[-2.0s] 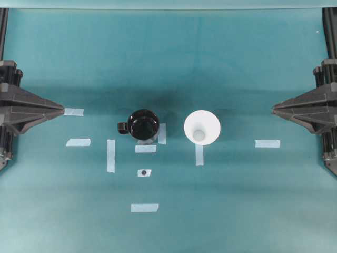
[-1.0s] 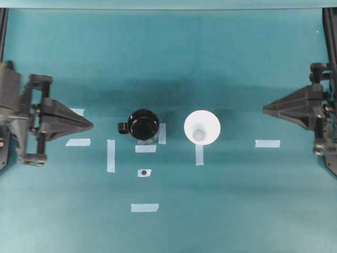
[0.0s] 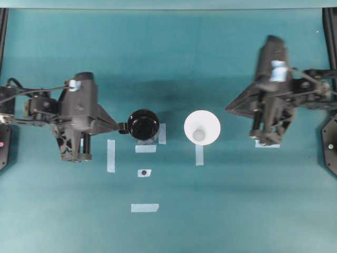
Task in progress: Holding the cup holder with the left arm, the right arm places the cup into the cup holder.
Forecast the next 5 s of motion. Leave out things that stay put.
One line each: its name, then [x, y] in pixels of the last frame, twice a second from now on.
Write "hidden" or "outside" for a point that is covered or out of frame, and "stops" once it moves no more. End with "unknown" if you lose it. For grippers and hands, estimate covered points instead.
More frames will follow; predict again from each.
robot's left gripper: [112, 125] [116, 129] [117, 126] [117, 126] [117, 123] [117, 121] [119, 123] [126, 124] stops
robot's right gripper: [237, 108] [219, 110] [217, 112] [216, 112] [216, 112] [213, 109] [217, 101] [215, 103] [215, 107] [215, 110] [215, 110]

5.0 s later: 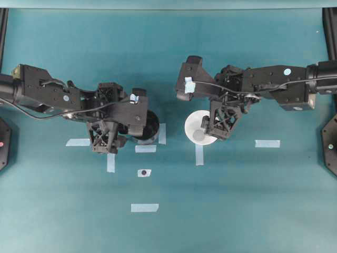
black cup holder with handle: [143, 126] [143, 126] [142, 126] [142, 126] [151, 123] [160, 120] [165, 116] [169, 115] [171, 115] [173, 116] [175, 117]
white paper cup: [203, 128] [202, 128] [203, 128] [201, 130] [204, 129] [204, 122] [203, 113] [198, 107] [191, 108] [184, 109] [181, 111]
robot's left gripper: [127, 125] [127, 125] [124, 125] [124, 125] [129, 123] [137, 120] [145, 116] [147, 118] [153, 117] stops
robot's right gripper: [214, 110] [211, 109] [211, 111] [205, 117] [209, 116] [210, 108] [215, 101] [202, 88] [192, 91] [188, 94] [186, 96]

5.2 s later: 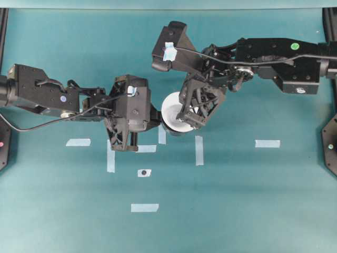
black cup holder with handle: [176, 118] [177, 118] [179, 119] [181, 122] [181, 127] [178, 130] [177, 130] stops
white paper cup: [181, 112] [181, 115] [183, 116] [185, 119] [185, 123] [182, 126] [181, 126] [182, 126] [181, 126] [179, 126] [177, 125]
robot's left gripper: [154, 118] [155, 118] [156, 119] [158, 126] [157, 129] [157, 131] [155, 132] [156, 132] [156, 132] [154, 132] [151, 129]
robot's right gripper: [187, 97] [187, 98] [185, 97] [189, 94] [201, 98] [203, 100] [202, 101] [202, 101] [202, 101] stops

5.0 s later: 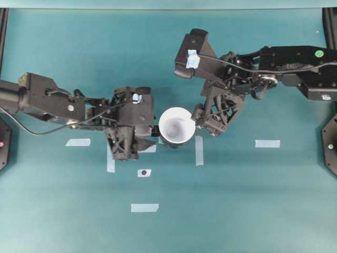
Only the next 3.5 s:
robot's left gripper: [151, 129] [141, 126] [138, 124] stops

